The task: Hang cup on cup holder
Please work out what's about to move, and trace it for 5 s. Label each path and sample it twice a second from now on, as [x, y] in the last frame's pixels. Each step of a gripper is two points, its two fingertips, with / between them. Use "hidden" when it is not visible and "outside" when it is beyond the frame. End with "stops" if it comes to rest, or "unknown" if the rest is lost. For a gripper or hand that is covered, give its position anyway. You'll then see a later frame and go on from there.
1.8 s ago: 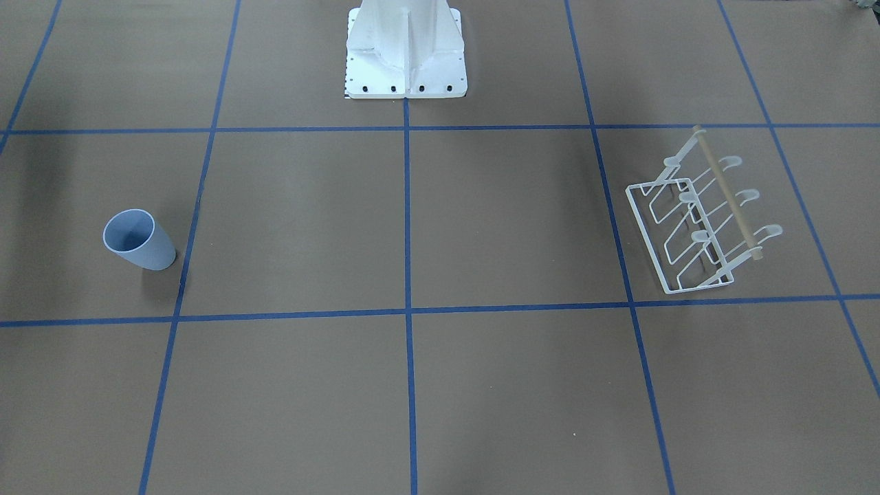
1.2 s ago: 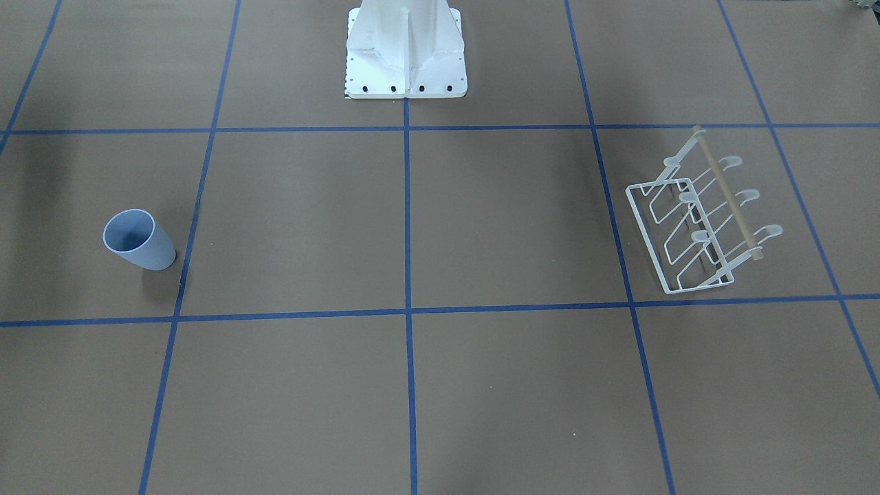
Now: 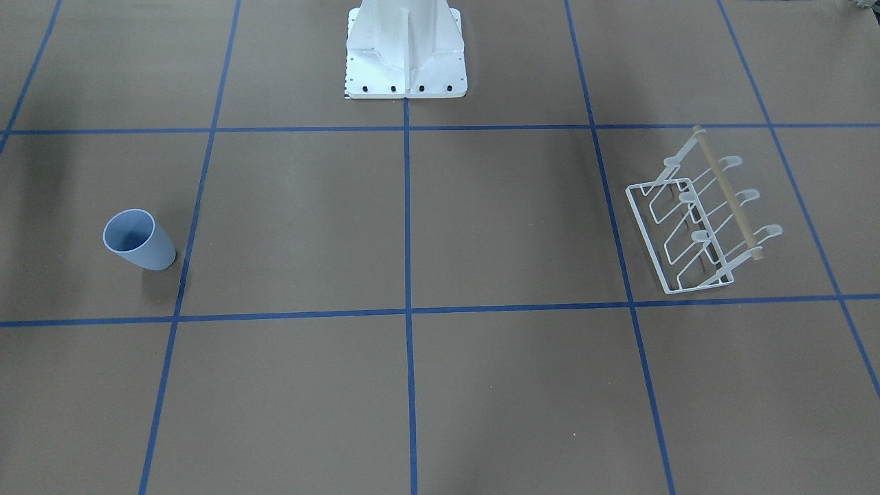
light blue cup: [139, 239] [139, 239] [139, 239] [139, 239] [141, 236] [143, 234] [183, 210] [232, 182] [282, 153] [350, 115] [378, 80]
robot's left gripper: outside outside outside outside outside outside outside outside/[865, 130] [849, 153]/[809, 138] [735, 143]/[712, 128] [632, 109]/[613, 88]
robot's right gripper: outside outside [94, 221]/[42, 234] [134, 222]/[84, 236] [142, 228]/[96, 241] [135, 234]/[127, 236] [146, 217]/[144, 218] [206, 194]/[204, 195] [271, 157]/[269, 158] [336, 123]/[335, 124] [373, 86]/[372, 87]

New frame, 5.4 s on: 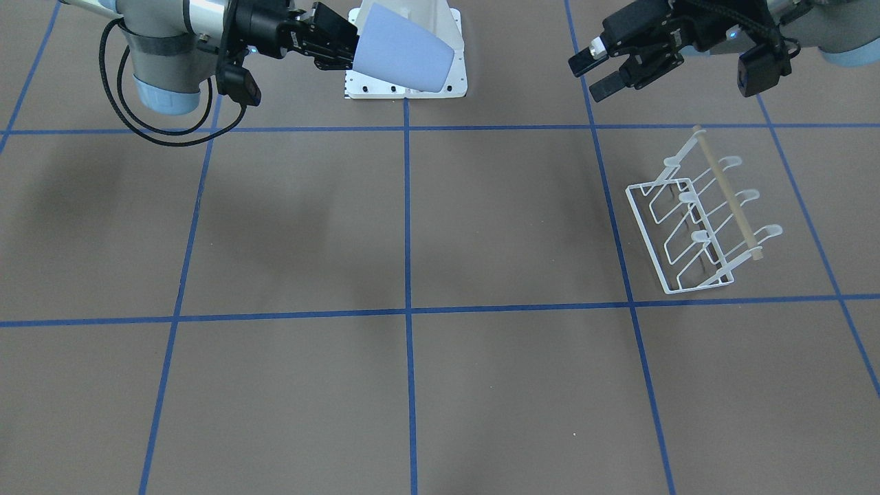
light blue cup: [403, 48] [411, 31] [420, 15] [426, 3] hidden hidden hidden hidden hidden hidden hidden
robot's left gripper: [590, 95]/[570, 70] [550, 59]/[533, 28] [526, 20]/outside outside outside outside outside outside outside outside outside
robot's right gripper: [393, 60]/[393, 62] [419, 19]/[418, 21] outside outside outside outside outside outside outside outside outside

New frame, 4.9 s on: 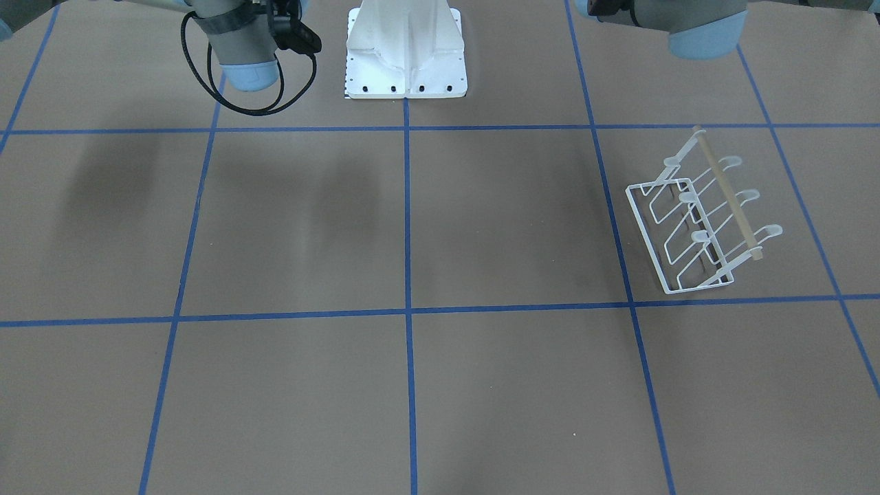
light blue cup: hidden hidden [529, 76] [613, 130] [698, 183] [745, 220] [728, 231] [712, 241] [710, 239] [708, 235] [707, 230]
robot's left gripper: outside outside [552, 81]/[536, 48] [680, 158]/[649, 138] [765, 186]/[717, 180] [773, 216]/[724, 214] [760, 234]/[713, 234] [738, 233]/[693, 233] [736, 236]/[691, 236] [736, 235]/[692, 235] [735, 229]/[690, 228]
robot's right gripper: outside outside/[359, 33] [271, 113]/[274, 151] [216, 208]/[195, 239] [152, 258]/[112, 286] [63, 282]/[7, 310] [46, 273]/outside [48, 271]/outside stops

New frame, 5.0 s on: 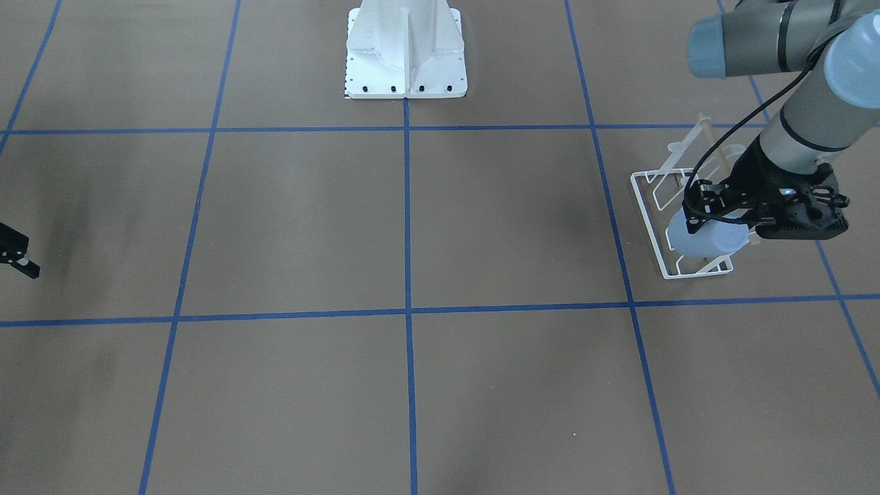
light blue cup: [707, 230] [714, 220] [714, 218] [698, 227] [686, 235] stops
robot's left gripper: [736, 228]/[691, 227] [747, 215]/[702, 213] [745, 217]/[702, 215] [736, 223]/[693, 220] [743, 215]/[686, 211] [828, 194]/[762, 185] outside/[870, 173] outside/[862, 170] outside/[850, 177] outside/[839, 165] outside/[838, 165]
robot's right gripper: [52, 271]/outside [53, 271]/outside [53, 270]/outside [53, 270]/outside [53, 269]/outside [24, 269]/outside outside outside outside outside outside

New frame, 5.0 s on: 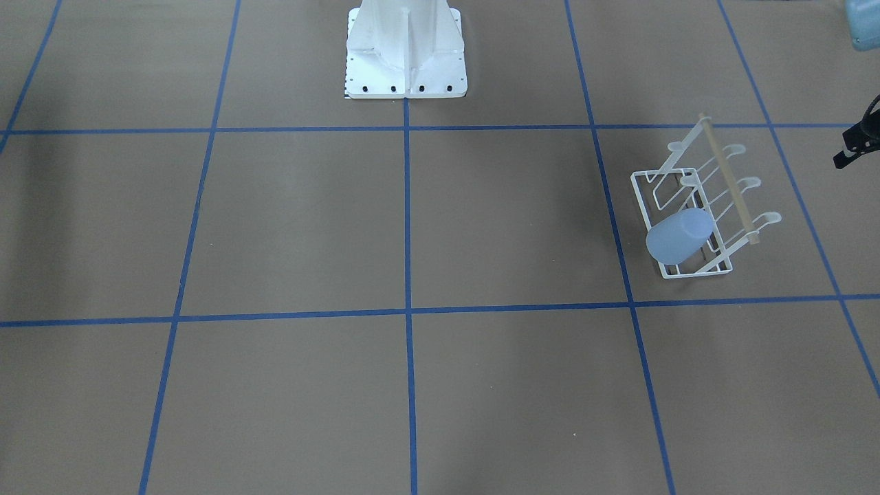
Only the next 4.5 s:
robot's left gripper: outside/[839, 165] outside/[858, 170] outside/[877, 170] outside outside stops

